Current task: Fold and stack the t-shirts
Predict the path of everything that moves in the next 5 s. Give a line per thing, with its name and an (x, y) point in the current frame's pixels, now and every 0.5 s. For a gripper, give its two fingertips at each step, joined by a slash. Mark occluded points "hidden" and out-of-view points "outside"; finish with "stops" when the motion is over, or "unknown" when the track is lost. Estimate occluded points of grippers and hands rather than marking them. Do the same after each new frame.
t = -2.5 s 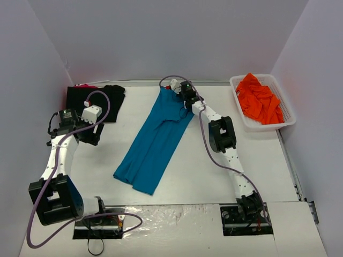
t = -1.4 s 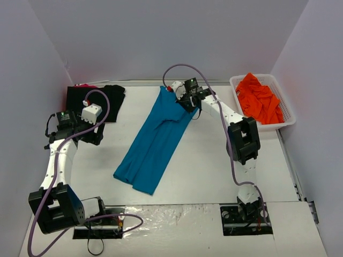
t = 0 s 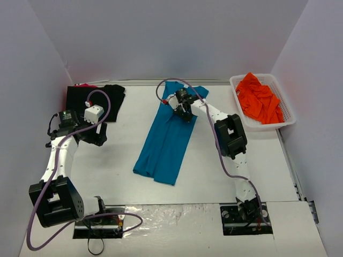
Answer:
teal t-shirt: (171, 133) (178, 130) (183, 129) (185, 128) (185, 128) (185, 128) (185, 128) (186, 129) stops
robot's left gripper: (93, 135)/(106, 140) (101, 136)/(114, 143) (114, 130)/(126, 144) (138, 147)/(143, 165) (153, 153)/(153, 171) (158, 155)/(159, 173) (159, 164)/(159, 169) (162, 167)/(162, 167) (163, 172)/(163, 172) (165, 173)/(165, 173) (165, 169)/(165, 169)
robot's right gripper: (187, 121)/(187, 121) (198, 115)/(198, 115) (204, 113)/(209, 107) (228, 141)/(234, 137) (227, 141)/(232, 138) (226, 142)/(232, 139) (226, 143)/(231, 141) (221, 145)/(226, 142) (213, 152)/(216, 146) (206, 165)/(206, 157) (201, 172)/(201, 166)

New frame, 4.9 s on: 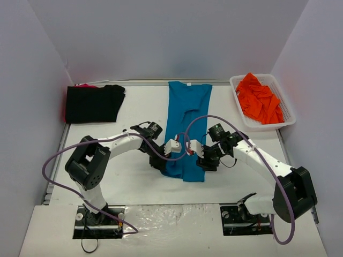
teal t-shirt: (187, 131) (187, 131) (187, 131) (187, 131) (187, 132) (185, 133) (184, 136) (183, 132) (183, 128) (183, 125) (183, 124)
robot's left gripper: (164, 172)/(164, 172) (166, 169)/(166, 169) (166, 169)/(166, 169) (166, 169)/(166, 169) (164, 169)/(164, 169) (159, 176)/(159, 176) (160, 180)/(160, 180) (161, 164)/(161, 164) (163, 150)/(163, 150) (160, 138)/(160, 138) (163, 130)/(163, 130)
robot's right gripper: (202, 170)/(202, 164) (201, 178)/(200, 172) (200, 183)/(199, 177) (199, 180)/(198, 178) (198, 177)/(198, 177) (198, 178)/(198, 178) (200, 181)/(200, 181) (199, 168)/(199, 168) (199, 152)/(199, 152) (197, 138)/(197, 138) (200, 130)/(200, 130)

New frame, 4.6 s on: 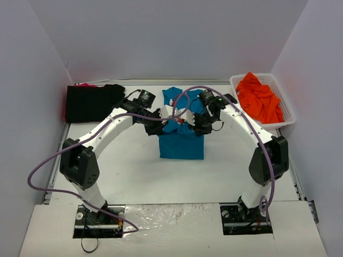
robot's left gripper: (161, 136)/(161, 136) (163, 128)/(163, 128) (166, 123)/(166, 123) (164, 121)/(165, 124) (162, 114)/(165, 121) (155, 134)/(157, 147) (153, 138)/(156, 152) (162, 145)/(163, 159) (164, 145)/(164, 159) (168, 144)/(168, 157) (164, 149)/(164, 157)
robot's right gripper: (197, 135)/(197, 135) (199, 127)/(199, 127) (200, 126)/(200, 126) (198, 126)/(198, 125) (199, 122)/(200, 119) (212, 118)/(215, 113) (218, 147)/(223, 142) (223, 145)/(228, 141) (222, 146)/(227, 143) (220, 149)/(225, 145) (220, 150)/(225, 146)

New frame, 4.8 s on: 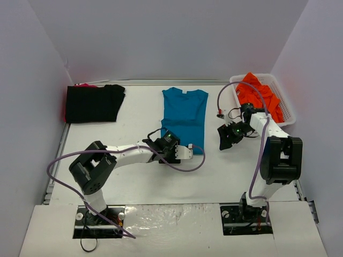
teal t-shirt: (184, 122) (184, 122) (184, 122) (181, 128) (179, 136) (178, 136) (177, 137) (177, 138) (177, 137) (179, 137) (181, 140)
robot's left gripper: (166, 147)/(166, 157) (165, 148)/(165, 154) (166, 150)/(166, 150) (166, 157)/(166, 157) (163, 168)/(163, 168) (161, 166)/(161, 166) (161, 167)/(161, 167) (160, 169)/(160, 169) (164, 168)/(164, 168) (164, 168)/(164, 168) (161, 171)/(161, 171)
robot's right gripper: (220, 149)/(225, 145) (220, 150)/(225, 146) (220, 149)/(226, 144) (214, 146)/(219, 136) (207, 162)/(208, 148) (198, 169)/(197, 161) (194, 171)/(193, 163) (193, 172)/(192, 163) (194, 175)/(192, 165) (193, 169)/(193, 169) (194, 173)/(194, 173)

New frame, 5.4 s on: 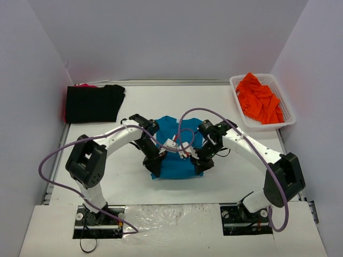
teal t-shirt: (178, 148) (178, 147) (178, 143) (179, 141) (180, 139) (180, 136) stops
robot's left gripper: (158, 178)/(158, 178) (159, 169)/(159, 169) (160, 152)/(160, 152) (161, 144)/(161, 144) (161, 131)/(161, 131) (162, 125)/(162, 125) (161, 116)/(163, 121) (151, 120)/(154, 124) (124, 125)/(136, 133) (98, 124)/(115, 130) (99, 128)/(115, 131)
robot's right gripper: (195, 174)/(195, 174) (196, 169)/(196, 169) (196, 152)/(196, 152) (197, 140)/(197, 140) (195, 128)/(195, 128) (194, 121)/(194, 121) (197, 121)/(197, 116) (197, 126)/(199, 118) (176, 146)/(182, 129) (169, 149)/(176, 134) (166, 162)/(168, 146)

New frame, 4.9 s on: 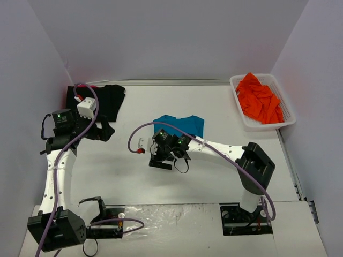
teal t-shirt: (178, 134) (178, 134) (178, 134) (178, 133) (179, 132) (178, 131) (179, 131) (180, 132) (180, 132) (168, 125) (146, 113)
robot's left gripper: (98, 127)/(114, 131) (101, 129)/(116, 131) (107, 131)/(121, 132) (128, 133)/(138, 129) (145, 141)/(153, 133) (155, 133)/(162, 123) (163, 135)/(169, 126) (168, 134)/(168, 134) (169, 132)/(169, 132) (158, 121)/(159, 121) (132, 113)/(132, 113)
robot's right gripper: (164, 164)/(166, 147) (165, 160)/(167, 145) (164, 151)/(164, 151) (162, 143)/(162, 143) (165, 140)/(165, 140) (163, 141)/(163, 141) (163, 141)/(163, 141) (164, 142)/(164, 142) (181, 158)/(183, 140) (209, 153)/(217, 139) (207, 160)/(215, 148)

